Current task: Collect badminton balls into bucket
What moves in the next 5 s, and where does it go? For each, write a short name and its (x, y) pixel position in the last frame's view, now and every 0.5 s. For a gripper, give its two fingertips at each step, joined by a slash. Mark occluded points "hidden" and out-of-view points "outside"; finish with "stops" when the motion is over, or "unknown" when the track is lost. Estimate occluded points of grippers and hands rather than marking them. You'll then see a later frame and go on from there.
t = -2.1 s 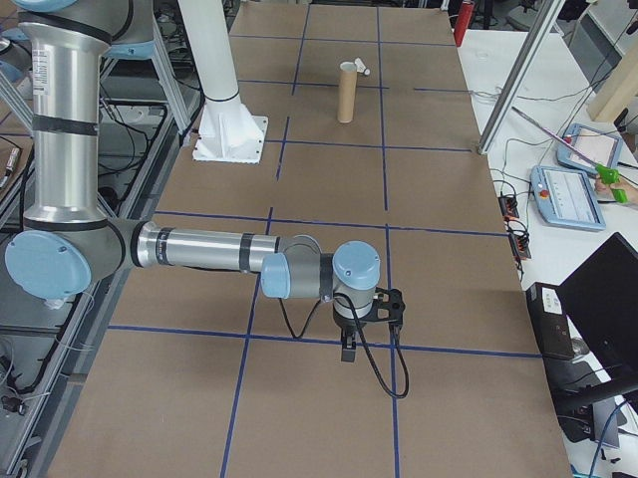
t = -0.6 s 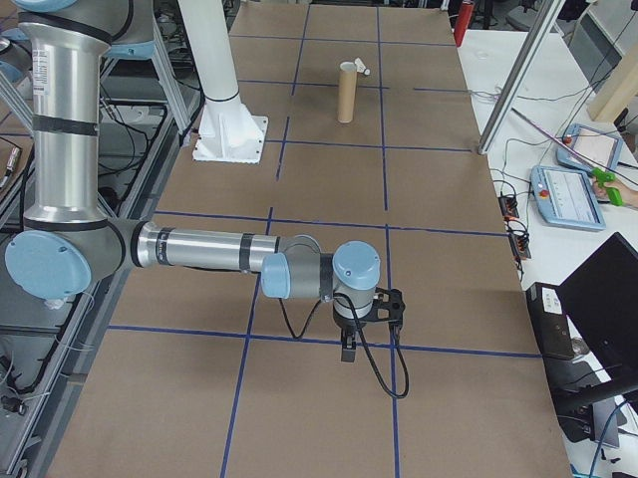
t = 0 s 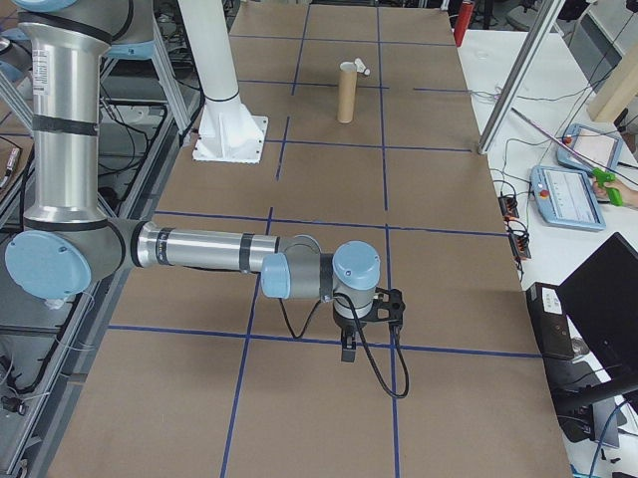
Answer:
white shuttlecock: (362, 67) (362, 67) (362, 67) (362, 67) (362, 67) (362, 67) (361, 66) (357, 62) (354, 54) (351, 37) (348, 23)
right gripper: outside outside outside (351, 58)/(361, 56) (353, 61)/(363, 58) (355, 64)/(365, 61) (356, 66)/(365, 63) (356, 60)/(361, 58) (355, 52)/(358, 49) (352, 34)/(354, 32) (349, 21)/(351, 18)

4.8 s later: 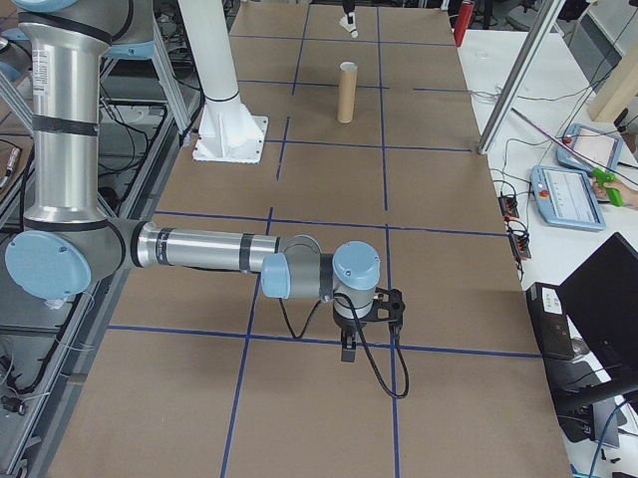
white shuttlecock: (349, 26) (346, 19) (343, 13) (344, 12) (348, 19) (353, 32) (357, 39) (361, 43) (362, 48) (356, 53) (351, 57)
right gripper: (350, 24)/(352, 21) (347, 17)/(349, 14) (343, 10)/(346, 7) (343, 10)/(346, 6) (346, 19)/(349, 15) (349, 33)/(353, 28) (352, 40)/(357, 35) (355, 44)/(360, 39) (355, 49)/(361, 44) (349, 53)/(355, 48) (343, 56)/(350, 52)

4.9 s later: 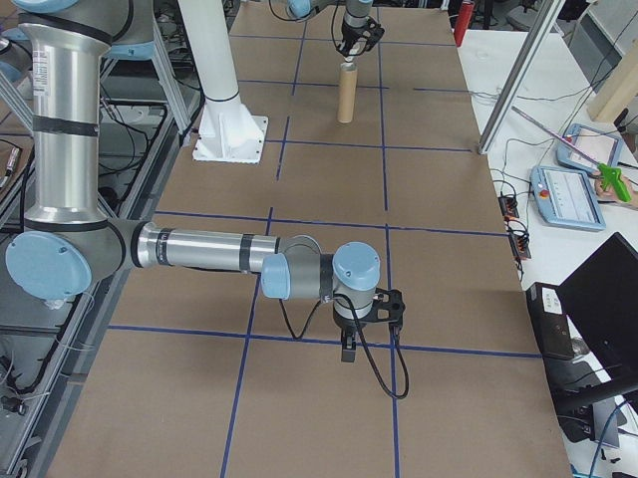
right gripper: (344, 56)/(350, 52) (340, 59)/(348, 54) (342, 59)/(352, 52) (358, 53)/(365, 46) (374, 45)/(379, 38) (392, 31)/(396, 25) outside outside outside outside outside

